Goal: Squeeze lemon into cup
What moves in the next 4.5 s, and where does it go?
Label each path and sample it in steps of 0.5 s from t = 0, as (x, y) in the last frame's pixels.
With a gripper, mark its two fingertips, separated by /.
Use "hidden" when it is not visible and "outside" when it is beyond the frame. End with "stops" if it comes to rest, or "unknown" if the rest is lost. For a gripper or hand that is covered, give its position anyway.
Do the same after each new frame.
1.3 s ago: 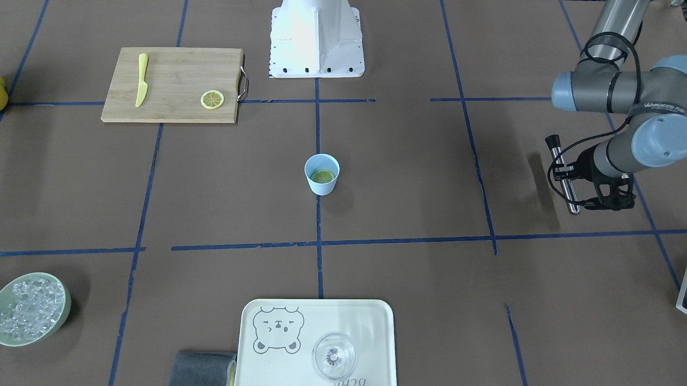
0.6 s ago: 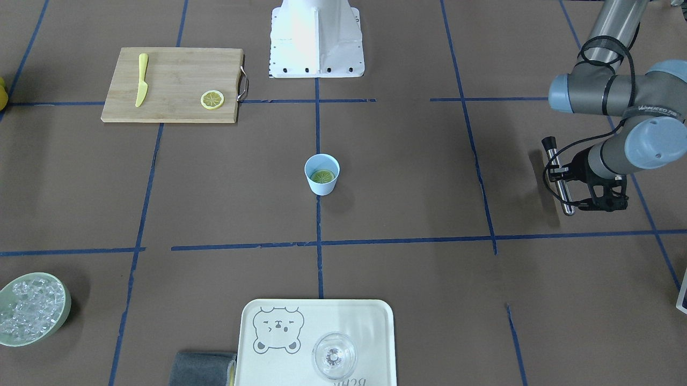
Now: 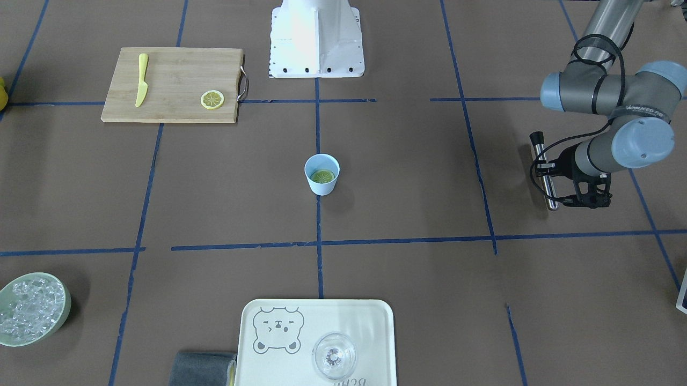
robot's left gripper: (548, 173)/(538, 173) (544, 171)/(533, 171) (556, 170)/(523, 169) (560, 171)/(525, 168) (628, 188)/(586, 184) outside outside outside stops

